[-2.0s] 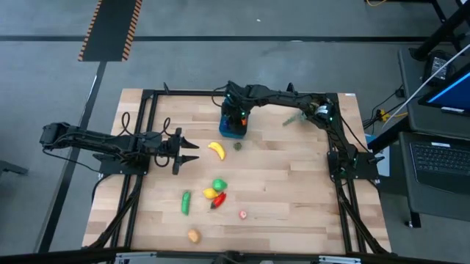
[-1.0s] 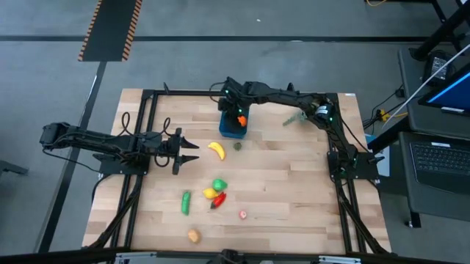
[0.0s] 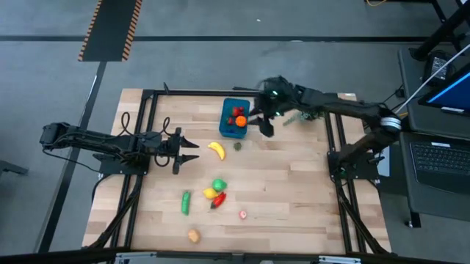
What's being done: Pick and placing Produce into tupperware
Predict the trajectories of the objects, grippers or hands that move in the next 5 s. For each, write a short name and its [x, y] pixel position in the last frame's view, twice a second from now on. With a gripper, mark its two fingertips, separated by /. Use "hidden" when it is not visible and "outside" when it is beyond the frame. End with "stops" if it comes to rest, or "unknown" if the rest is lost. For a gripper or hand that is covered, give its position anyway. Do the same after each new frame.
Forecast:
robot's left gripper: [200, 148]/[200, 156] [200, 147]/[200, 156] [200, 149]/[200, 157] [198, 162]/[194, 171] [196, 167]/[194, 176] [188, 169]/[188, 179] [188, 190]/[189, 199] [183, 214]/[187, 223] [174, 206]/[181, 212] [183, 198]/[190, 203] [178, 197]/[186, 201]
robot's right gripper: [247, 124]/[247, 117] [261, 138]/[260, 130] [272, 151]/[270, 142] [272, 155]/[270, 147] [272, 155]/[270, 147] [273, 160]/[270, 152] [275, 169]/[271, 161] [277, 180]/[273, 172] [279, 186]/[274, 178] stops

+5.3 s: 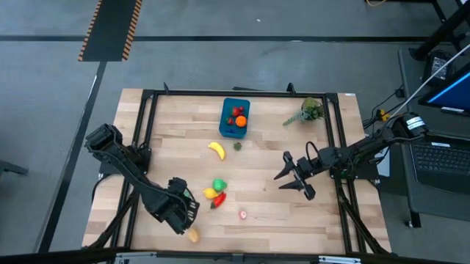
green toy cucumber: [186, 202] [186, 202] [186, 202] [186, 202] [187, 201] [188, 195] [193, 181] [200, 171] [213, 174] [221, 162] [223, 147]
robot's left gripper: [178, 198]/[187, 201] [180, 201]/[188, 204] [182, 203]/[190, 206] [182, 201]/[189, 204] [182, 201]/[187, 203] [186, 197]/[190, 200] [197, 180]/[199, 185] [201, 168]/[204, 173] [220, 175]/[220, 181] [226, 162]/[226, 167] [227, 145]/[227, 150]

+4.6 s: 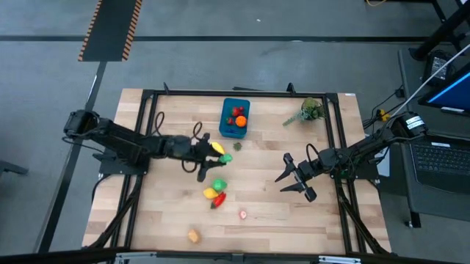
green toy cucumber: [222, 159] [223, 144] [221, 130] [226, 115] [232, 103] [229, 108] [228, 110] [229, 112] [230, 112] hidden [230, 112]
robot's left gripper: [227, 157]/[227, 163] [227, 143]/[227, 148] [223, 129]/[224, 134] [228, 117]/[229, 121] [231, 102]/[234, 105] [228, 105]/[232, 107] [227, 106]/[232, 109] [229, 108]/[233, 111] [232, 103]/[236, 108] [235, 109]/[238, 115] [215, 137]/[217, 143]
robot's right gripper: [280, 191]/[275, 183] [280, 191]/[275, 182] [275, 181]/[272, 172] stops

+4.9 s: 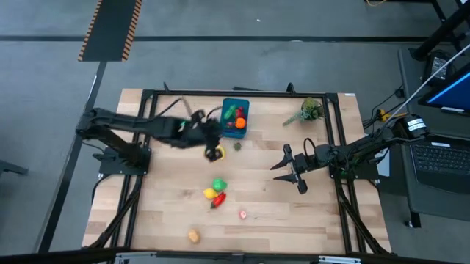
robot's left gripper: [219, 130]/[222, 135] [210, 156]/[210, 161] [208, 159]/[207, 162] [206, 162]/[206, 164] stops
robot's right gripper: [274, 179]/[271, 170] [272, 178]/[269, 169] [266, 178]/[263, 169] [246, 178]/[246, 170] [249, 193]/[249, 185] [246, 206]/[245, 197] [244, 218]/[243, 209] stops

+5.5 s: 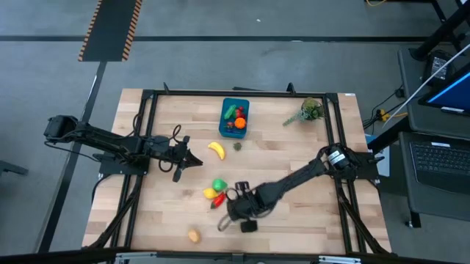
small pink toy radish: hidden hidden hidden [257, 151] [249, 146] [246, 138] [246, 129] [239, 120] [232, 115] [232, 117] [232, 120]
robot's right gripper: [238, 210]/[238, 207] [230, 179]/[230, 176] [248, 155]/[249, 153] [258, 152]/[259, 151] [249, 148]/[250, 147] [246, 139]/[247, 137] [249, 129]/[249, 128] [238, 122]/[237, 120] [231, 117]/[231, 115] [231, 116]/[231, 115] [232, 121]/[232, 119]

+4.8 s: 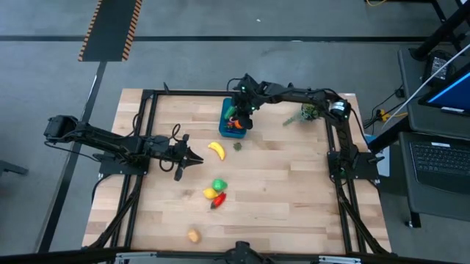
small pink toy radish: [232, 120] [231, 121] [228, 122] [225, 126] stops
robot's left gripper: [204, 160]/[204, 162] [204, 161]/[204, 162] [204, 161]/[204, 162] [204, 161]/[204, 162] [204, 161]/[204, 163] [204, 157]/[204, 159] [205, 157]/[205, 158] [205, 154]/[205, 155] [204, 142]/[206, 151] [204, 141]/[206, 152] [212, 143]/[213, 155]
robot's right gripper: [233, 119]/[233, 118] [232, 121]/[232, 119] [229, 123]/[229, 119] [228, 120]/[229, 115] [232, 114]/[233, 109] [245, 112]/[245, 107] [268, 128]/[268, 121] [278, 146]/[275, 139] [278, 150]/[275, 143] stops

